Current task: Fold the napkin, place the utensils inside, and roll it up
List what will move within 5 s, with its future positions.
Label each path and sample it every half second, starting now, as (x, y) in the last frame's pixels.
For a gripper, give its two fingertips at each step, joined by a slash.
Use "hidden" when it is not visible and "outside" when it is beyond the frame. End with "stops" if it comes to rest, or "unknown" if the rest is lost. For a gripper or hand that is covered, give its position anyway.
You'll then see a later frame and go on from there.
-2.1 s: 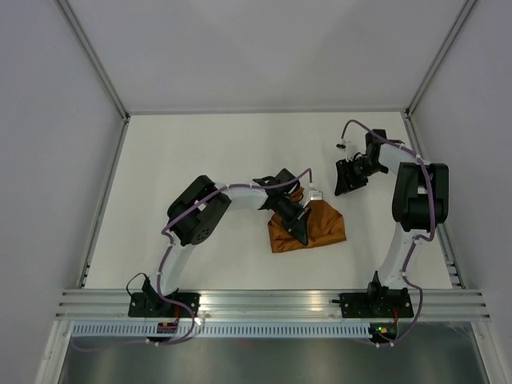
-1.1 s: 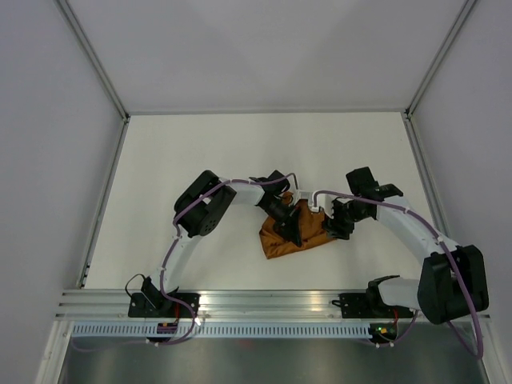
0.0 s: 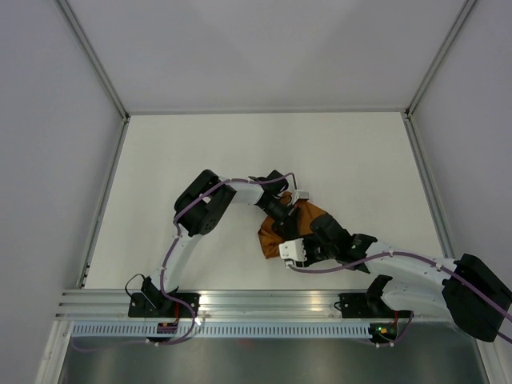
brown cloth napkin: (295, 226) (294, 226) (294, 226) (292, 223) (294, 218) (296, 212) (297, 209) (294, 209) (292, 210) (293, 210) (302, 211)
robot's left gripper: (297, 246)/(297, 246) (297, 245)/(297, 245) (297, 245)/(297, 245) (293, 243)/(295, 242) (290, 228)/(294, 227) (266, 199)/(272, 200) (281, 210)/(288, 218) (286, 231)/(291, 242) (291, 222)/(294, 232) (293, 221)/(293, 221) (298, 222)/(298, 222)
robot's right gripper: (300, 253)/(298, 242) (300, 250)/(299, 240) (302, 248)/(301, 240) (299, 241)/(299, 241) (299, 232)/(299, 232) (295, 222)/(295, 222) (295, 221)/(295, 221) (295, 222)/(295, 222) (294, 222)/(294, 222) (295, 221)/(295, 221) (299, 223)/(300, 217)

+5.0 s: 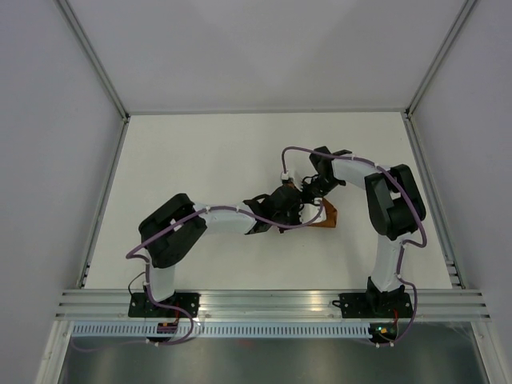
brown cloth napkin: (302, 211) (306, 217) (308, 221) (307, 223) (303, 228) (299, 233) (298, 234) (296, 235) (294, 235) (294, 231) (293, 227)
robot's left gripper: (298, 222)/(298, 222) (304, 230)/(304, 230) (308, 233)/(308, 233) (305, 234)/(305, 234) (302, 240)/(302, 240) (299, 244)/(299, 244) (298, 245)/(298, 245) (297, 246)/(297, 246) (296, 246)/(296, 246) (293, 242)/(294, 241) (277, 218)/(280, 218)
robot's right gripper: (299, 223)/(300, 216) (315, 196)/(321, 188) (340, 183)/(349, 174) (325, 231)/(330, 214) (317, 246)/(320, 228) (309, 248)/(310, 232) (309, 257)/(308, 242) (304, 256)/(303, 244) (298, 251)/(298, 245) (296, 245)/(296, 244) (295, 238)/(294, 237)

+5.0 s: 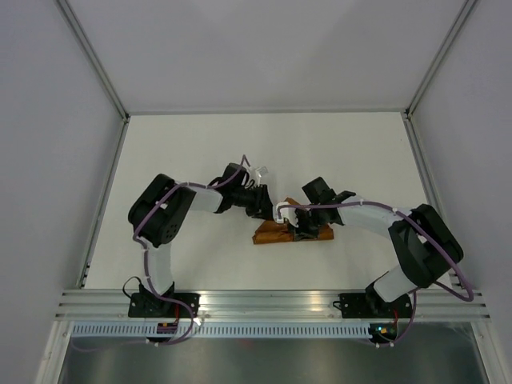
brown cloth napkin: (293, 227) (293, 228) (297, 232) (298, 233) (299, 233) (300, 232) (301, 230) (303, 229) (297, 237) (294, 239) (291, 239)
robot's left gripper: (277, 218)/(280, 218) (267, 196)/(273, 199) (280, 226)/(286, 236) (291, 239)/(294, 251) (296, 236)/(299, 247) (300, 240)/(300, 240) (301, 238)/(301, 238) (301, 236)/(302, 236) (298, 243)/(298, 243) (296, 246)/(296, 246) (293, 247)/(293, 247)
robot's right gripper: (295, 238)/(294, 237) (294, 236)/(294, 235) (297, 241)/(297, 240) (297, 241)/(297, 240) (299, 241)/(299, 240) (302, 238)/(303, 236) (323, 186)/(327, 182) (326, 214)/(331, 201) (311, 251)/(312, 235) (303, 255)/(302, 240) (297, 249)/(296, 246)

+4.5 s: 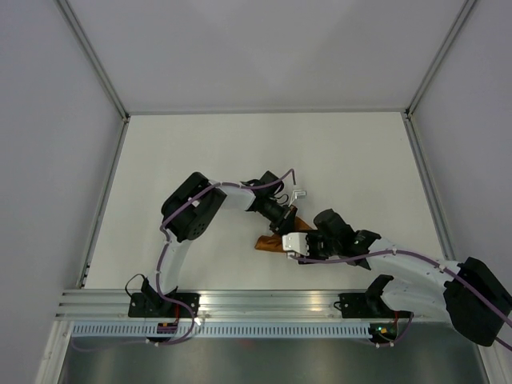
robot's left gripper: (296, 246)/(296, 246) (293, 247)/(293, 247) (289, 229)/(292, 229) (256, 204)/(262, 205) (278, 219)/(284, 226) (290, 234)/(293, 243) (286, 228)/(290, 243) (295, 238)/(295, 242) (302, 239)/(302, 243) (300, 245)/(300, 247) (296, 248)/(297, 249)
robot's right gripper: (303, 255)/(302, 240) (297, 249)/(296, 246) (294, 244)/(294, 244) (293, 237)/(293, 237) (292, 237)/(292, 237) (292, 239)/(292, 239) (292, 240)/(292, 240) (297, 240)/(298, 236) (318, 199)/(321, 193) (327, 221)/(331, 207) (306, 253)/(306, 236)

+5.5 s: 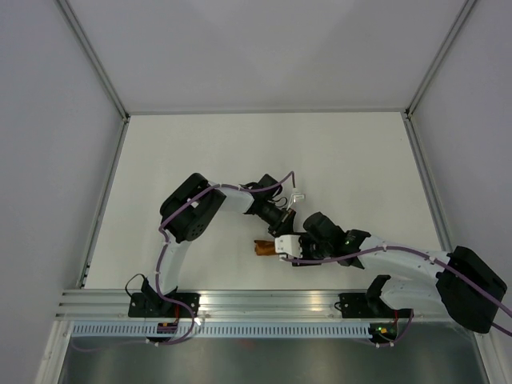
brown cloth napkin: (294, 246) (290, 246) (287, 239) (288, 239) (288, 239) (289, 239) (291, 240) (291, 235) (291, 227) (294, 222) (300, 218)
robot's left gripper: (294, 249)/(295, 250) (291, 247)/(292, 248) (270, 215)/(275, 217) (249, 201)/(257, 207) (275, 222)/(281, 233) (287, 231)/(292, 244) (290, 232)/(293, 245) (293, 238)/(294, 241) (291, 227)/(292, 230) (298, 220)/(300, 221) (306, 217)/(308, 218)
robot's right gripper: (300, 258)/(299, 244) (295, 250)/(295, 243) (294, 242)/(293, 235) (293, 238)/(292, 234) (292, 238)/(292, 235) (294, 241)/(294, 238) (294, 242)/(295, 240) (296, 241)/(297, 237) (314, 192)/(319, 187) (334, 174)/(342, 170) (318, 200)/(327, 198)

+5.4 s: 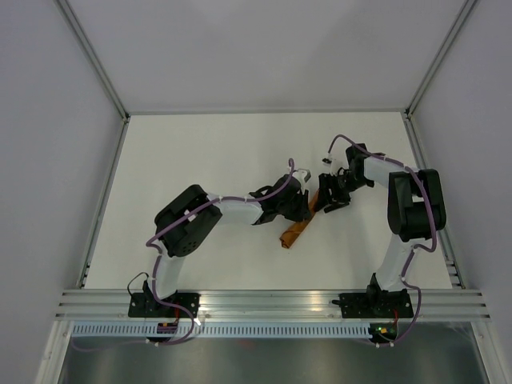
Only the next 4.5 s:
brown cloth napkin: (304, 216) (306, 216) (308, 215) (307, 214) (301, 209) (295, 207) (293, 207) (294, 209) (298, 211) (301, 211)
robot's left gripper: (307, 217)/(309, 218) (308, 216)/(313, 217) (308, 216)/(315, 217) (306, 214)/(314, 215) (298, 208)/(319, 214) (289, 206)/(310, 212) (286, 206)/(298, 209) (291, 209)/(297, 210) (297, 211)/(302, 211) (301, 213)/(307, 212)
robot's right gripper: (315, 210)/(325, 210) (312, 206)/(319, 207) (311, 204)/(317, 205) (310, 202)/(316, 203) (310, 199)/(315, 199) (311, 196)/(316, 196) (313, 190)/(319, 190) (302, 191)/(309, 191) (301, 193)/(311, 193) (303, 194)/(306, 194)

